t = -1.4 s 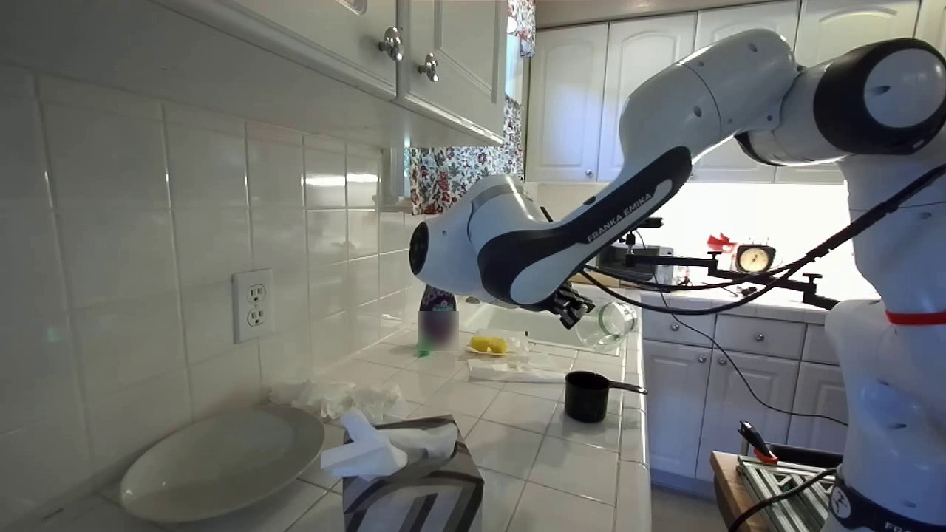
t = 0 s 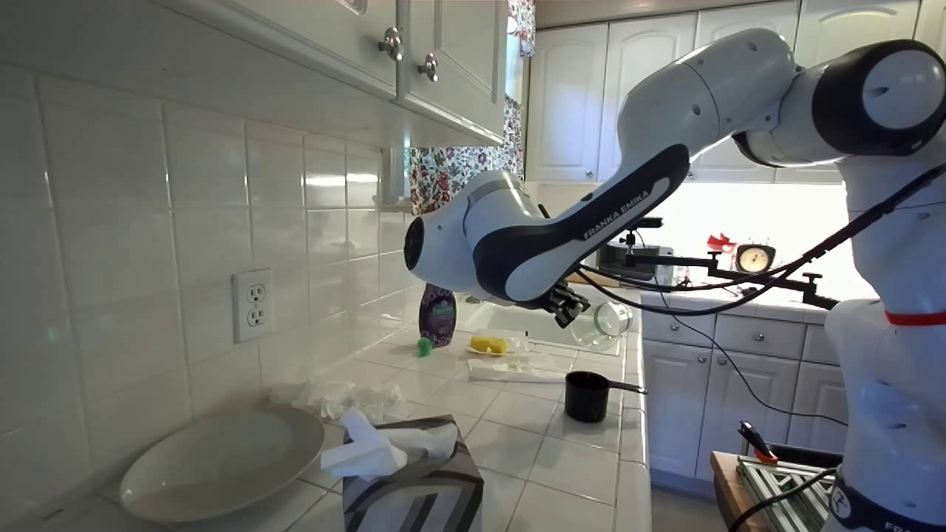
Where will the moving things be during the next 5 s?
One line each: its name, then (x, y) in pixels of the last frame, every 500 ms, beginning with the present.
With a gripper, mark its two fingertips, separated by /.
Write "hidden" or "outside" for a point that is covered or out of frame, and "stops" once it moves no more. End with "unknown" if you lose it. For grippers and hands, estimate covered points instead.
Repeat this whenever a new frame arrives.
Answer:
clear glass jar: (599, 322) (599, 323) (599, 324) (599, 324) (599, 324) (596, 323) (593, 323) (586, 322) (566, 323) (547, 323) (528, 325)
gripper: (582, 303)/(584, 305) (582, 304)/(584, 307) (582, 304)/(584, 307) (582, 304)/(584, 307) (582, 304)/(584, 307) (582, 305)/(583, 307) (582, 304)/(583, 306) (571, 300)/(572, 303) (552, 298)/(553, 301) (538, 298)/(538, 301) (519, 303)/(519, 306)

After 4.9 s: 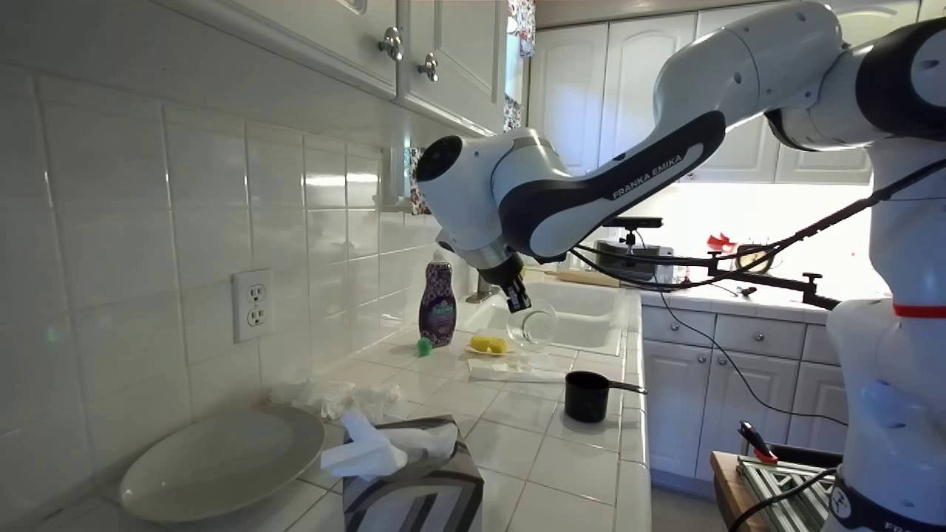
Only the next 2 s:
clear glass jar: (532, 324) (518, 329) (511, 332) (481, 344) (471, 360)
gripper: (523, 302)/(524, 304) (509, 309)/(509, 312) (505, 310)/(506, 313) (474, 322)/(474, 325) (467, 335)/(468, 337)

